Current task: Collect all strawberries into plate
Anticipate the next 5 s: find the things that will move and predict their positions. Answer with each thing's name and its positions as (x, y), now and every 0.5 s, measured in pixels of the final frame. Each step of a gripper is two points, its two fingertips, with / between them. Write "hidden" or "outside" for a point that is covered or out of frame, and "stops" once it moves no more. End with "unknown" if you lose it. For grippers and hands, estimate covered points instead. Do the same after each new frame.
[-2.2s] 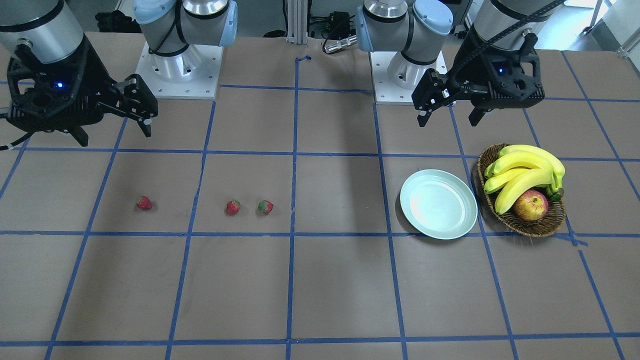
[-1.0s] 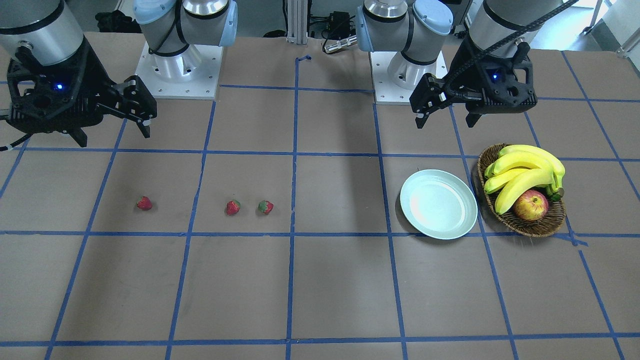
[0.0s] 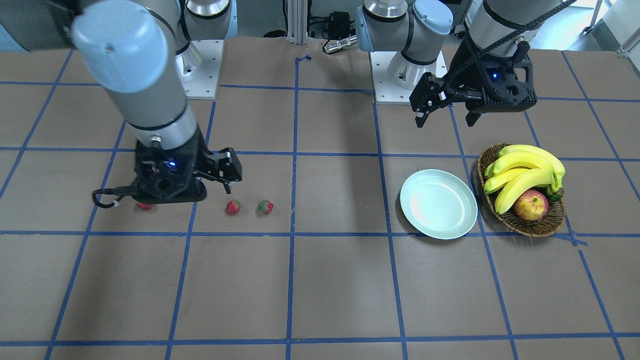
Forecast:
strawberry with green top: (265, 207) hidden hidden hidden hidden hidden (343, 197) stops
robot's right gripper: (224, 187)/(173, 190) (275, 205)/(235, 203) (284, 202)/(250, 198) (279, 204)/(259, 201) (278, 207)/(266, 205) (320, 197)/(309, 196) (349, 192)/(338, 191) (355, 191)/(328, 190) (305, 202)/(268, 201) (242, 210)/(207, 208) (250, 206)/(220, 205)

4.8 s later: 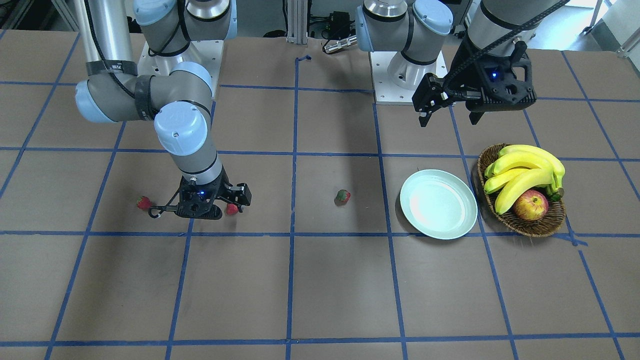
red strawberry: (233, 207) (233, 207) (248, 208) (294, 203) (326, 204) (328, 215) stops
red strawberry: (145, 203) (145, 203) (145, 203) (145, 203) (145, 203) (145, 203) (145, 203) (145, 203) (145, 203) (154, 204) (172, 206)
robot's left gripper: (470, 122)/(424, 124) (468, 122)/(422, 125) (468, 125)/(422, 127) (468, 127)/(423, 130) (469, 132)/(425, 135) (472, 136)/(430, 140) (471, 140)/(429, 144) (470, 141)/(429, 146) (470, 141)/(428, 146) (472, 144)/(429, 149) (477, 140)/(434, 144)
robot's right gripper: (245, 207)/(213, 206) (249, 206)/(228, 206) (259, 207)/(247, 206) (317, 199)/(305, 197) (337, 201)/(324, 199) (326, 200)/(292, 197) (245, 208)/(208, 207) (174, 206)/(136, 207) (163, 201)/(130, 202) (156, 203)/(142, 203) (173, 205)/(159, 205)

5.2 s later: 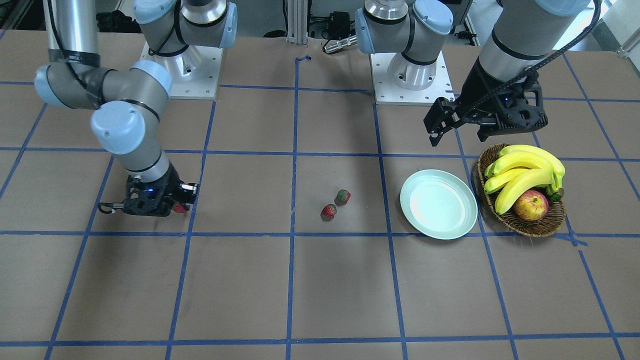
red strawberry: (180, 207) (230, 201) (281, 196) (331, 190) stops
robot's left gripper: (479, 137)/(435, 141) (480, 132)/(436, 136) (479, 125)/(435, 129) (478, 118)/(433, 122) (478, 115)/(433, 119) (479, 112)/(434, 116) (467, 122)/(424, 124) (456, 140)/(415, 139) (430, 162)/(391, 159) (405, 186)/(369, 181) (370, 210)/(334, 201)
robot's right gripper: (209, 207)/(196, 206) (295, 199)/(284, 197) (328, 188)/(316, 188) (340, 190)/(311, 189) (317, 196)/(279, 194) (228, 186)/(182, 182) (160, 157)/(108, 154) (185, 136)/(131, 132) (193, 138)/(139, 135) (190, 141)/(136, 138) (191, 142)/(136, 139)

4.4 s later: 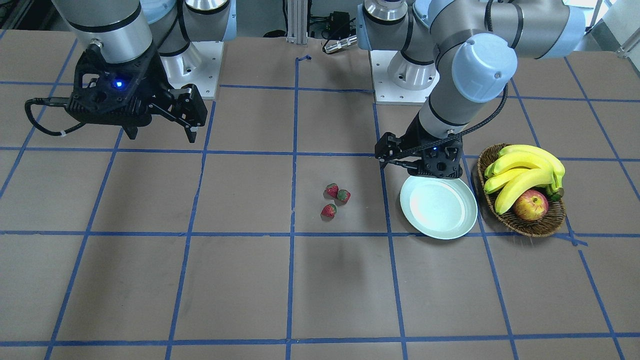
robot's left gripper: (411, 181)/(373, 177) (376, 205)/(340, 197) (354, 225)/(319, 215) (348, 224)/(314, 214) (345, 218)/(315, 210) (342, 219)/(316, 211) (335, 222)/(324, 218) (376, 230)/(364, 226) (449, 226)/(437, 224) (471, 209)/(460, 209) (466, 209)/(451, 210)

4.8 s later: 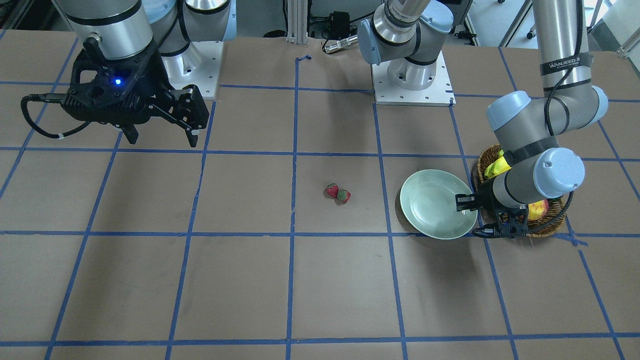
robot's left gripper: (468, 207)/(457, 208) (467, 212)/(440, 213) (439, 209)/(406, 212) (386, 198)/(352, 201) (364, 189)/(332, 196) (359, 191)/(329, 199) (358, 191)/(329, 199) (353, 194)/(332, 201) (348, 201)/(336, 205) (366, 219)/(352, 224) (413, 229)/(401, 233)

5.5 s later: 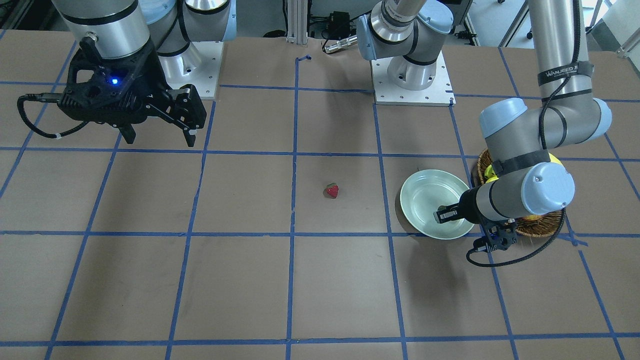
red strawberry: (332, 190) (332, 190) (332, 190) (332, 190) (332, 190) (332, 190) (333, 193) (335, 197) (355, 211) (392, 211) (429, 211)
robot's left gripper: (447, 212)/(434, 217) (454, 194)/(429, 203) (424, 194)/(395, 205) (363, 191)/(334, 204) (349, 189)/(321, 201) (347, 189)/(320, 200) (339, 186)/(315, 195) (331, 189)/(320, 193) (355, 207)/(344, 211) (411, 213)/(400, 217) (441, 199)/(429, 201)

